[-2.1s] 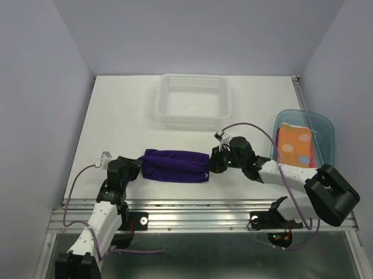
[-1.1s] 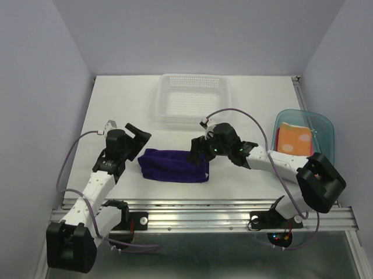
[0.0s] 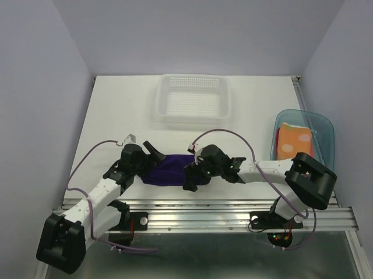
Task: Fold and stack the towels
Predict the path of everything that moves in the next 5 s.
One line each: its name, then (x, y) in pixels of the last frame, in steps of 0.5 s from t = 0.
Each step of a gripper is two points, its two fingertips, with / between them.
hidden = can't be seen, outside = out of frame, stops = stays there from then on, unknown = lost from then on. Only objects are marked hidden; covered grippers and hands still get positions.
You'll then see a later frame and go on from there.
purple towel: (174, 170) (175, 171) (176, 171) (176, 171) (176, 171) (181, 169) (208, 156) (244, 130) (258, 116) (271, 116) (284, 116)
robot's left gripper: (151, 166)/(164, 156) (149, 171)/(162, 161) (148, 174)/(161, 164) (148, 175)/(160, 164) (147, 174)/(159, 163) (144, 169)/(157, 158) (144, 160)/(158, 149) (146, 150)/(160, 140) (147, 147)/(161, 137) (148, 145)/(162, 136) (150, 145)/(165, 137)
robot's right gripper: (182, 189)/(193, 179) (189, 194)/(200, 184) (196, 177)/(211, 172) (194, 170)/(211, 169) (194, 171)/(205, 170) (205, 168)/(207, 167) (233, 139)/(235, 139) (262, 116)/(264, 116) (273, 101)/(275, 102) (300, 87)/(301, 89) (311, 103)/(311, 105)

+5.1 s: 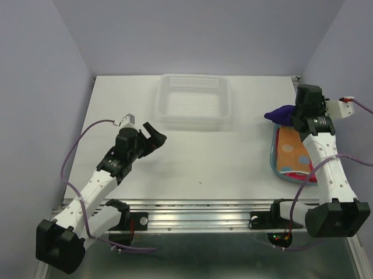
purple towel: (287, 116) (287, 121) (288, 122) (289, 127) (288, 135) (288, 142) (289, 146) stops
robot's right gripper: (311, 107)/(311, 109) (312, 121)/(312, 123) (314, 119)/(315, 121) (319, 126)/(320, 128) (317, 137)/(318, 139) (298, 155)/(303, 166) (301, 145)/(311, 165) (283, 119)/(303, 130) (293, 117)/(309, 125) (288, 119)/(301, 125) (287, 125)/(295, 130)

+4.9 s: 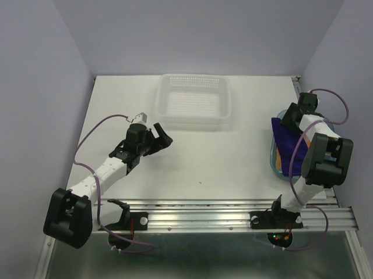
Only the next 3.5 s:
robot's left gripper: (156, 146)/(172, 140) (156, 146)/(172, 140) (157, 146)/(172, 140) (157, 146)/(173, 140) (159, 146)/(174, 140) (160, 146)/(175, 140) (155, 142)/(170, 136) (141, 144)/(157, 135)
robot's right gripper: (286, 124)/(297, 129) (293, 126)/(295, 128) (309, 124)/(310, 125) (311, 130)/(312, 130) (319, 126)/(319, 126) (311, 123)/(326, 137) (308, 118)/(322, 136) (298, 125)/(310, 142)

